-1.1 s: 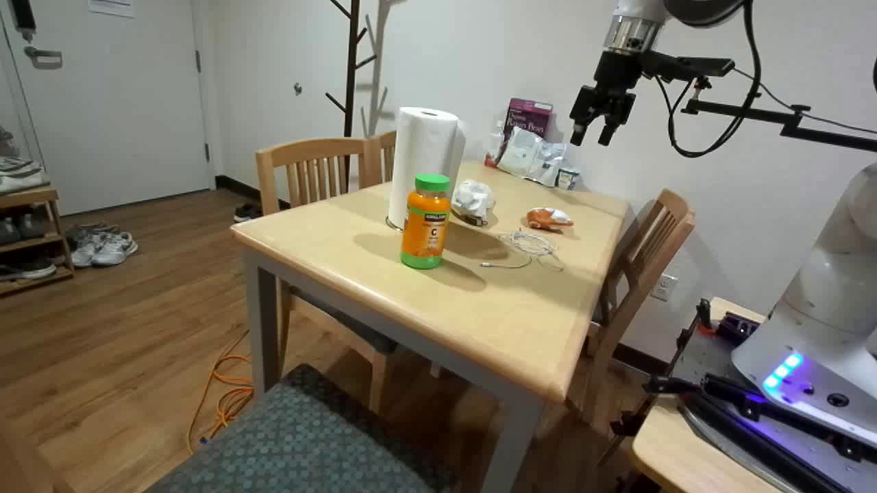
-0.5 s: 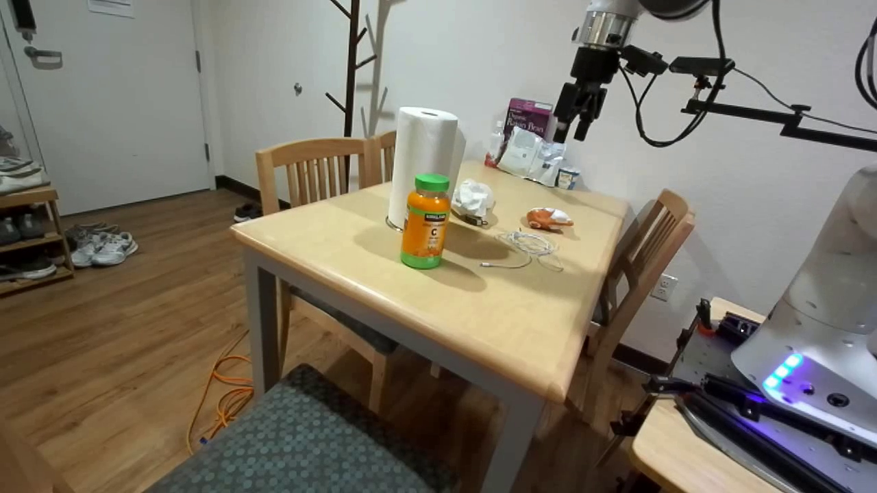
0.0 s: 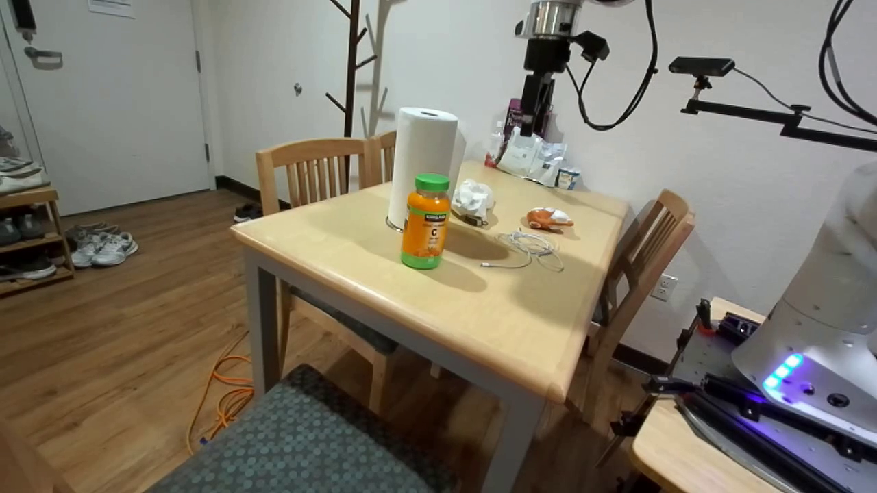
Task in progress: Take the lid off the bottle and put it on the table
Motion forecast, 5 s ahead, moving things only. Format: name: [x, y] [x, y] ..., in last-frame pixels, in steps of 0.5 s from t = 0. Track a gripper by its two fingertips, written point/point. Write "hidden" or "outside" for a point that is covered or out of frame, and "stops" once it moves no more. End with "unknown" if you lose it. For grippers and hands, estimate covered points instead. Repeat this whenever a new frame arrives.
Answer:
gripper: [536, 133]/[526, 136] [516, 149]/[516, 153] [469, 148]/[468, 160] [462, 145]/[458, 157] [463, 161]/[449, 173] [457, 168]/[442, 178] [445, 179]/[430, 189] stops

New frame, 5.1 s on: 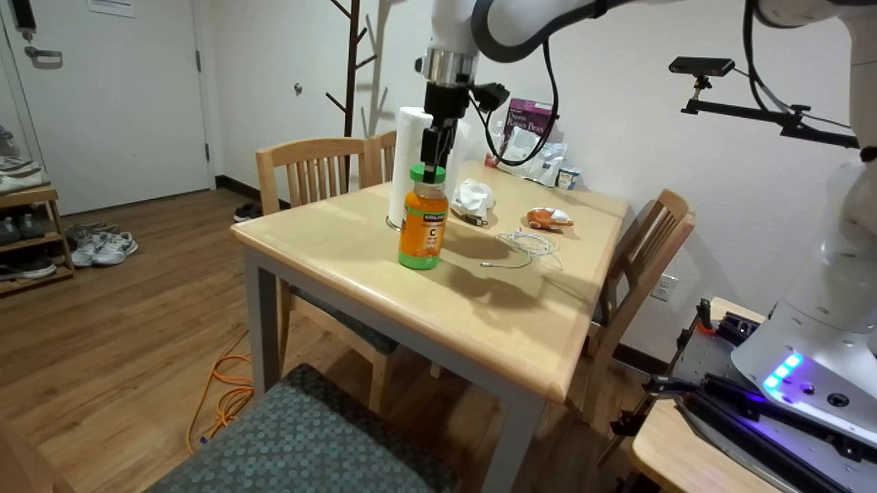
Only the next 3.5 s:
green bottle lid: [428, 174] [458, 181] [485, 189] [495, 213] [504, 237] [492, 251] [479, 265] [467, 278]
gripper: [440, 172]/[429, 182] [450, 166]/[440, 177] [505, 185]/[489, 198] [519, 228]/[506, 240] [517, 235]/[506, 247] [500, 262]/[493, 279] [477, 268]/[471, 285] [485, 259]/[473, 279]

